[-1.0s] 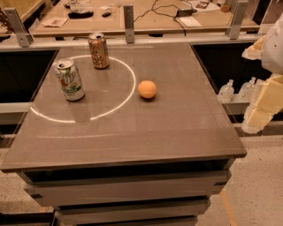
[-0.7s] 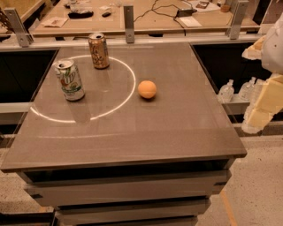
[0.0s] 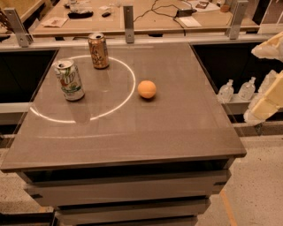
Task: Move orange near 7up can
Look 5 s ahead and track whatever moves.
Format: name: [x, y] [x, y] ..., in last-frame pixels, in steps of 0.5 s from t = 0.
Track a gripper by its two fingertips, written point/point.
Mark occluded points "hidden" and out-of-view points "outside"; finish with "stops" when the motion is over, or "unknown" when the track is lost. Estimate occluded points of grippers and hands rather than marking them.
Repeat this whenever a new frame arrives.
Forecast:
robot gripper: [248, 119]/[253, 52] [242, 122]/[255, 56] [237, 126]/[256, 61] [225, 134]/[247, 77] [217, 141]/[241, 93] [209, 143]/[235, 97] [201, 141]/[227, 95] [192, 135]/[216, 90] [180, 126]/[204, 82] [171, 120]/[194, 77] [161, 113]/[184, 72]

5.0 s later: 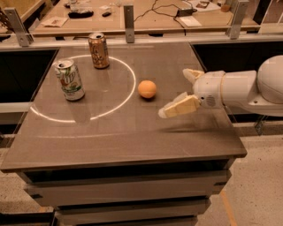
orange: [147, 89] [147, 89] [147, 89] [147, 89] [144, 91] [142, 93] [134, 92] [123, 90] [112, 88] [99, 92] [95, 93]
robot gripper: [161, 113]/[184, 72] [151, 113]/[175, 73] [140, 113]/[165, 75] [134, 108]/[156, 76] [134, 98]/[145, 80] [133, 97]/[141, 82] [125, 95]/[133, 81] [114, 93]/[122, 80] [103, 91]/[111, 78] [90, 94]/[99, 81] [85, 95]/[94, 82]

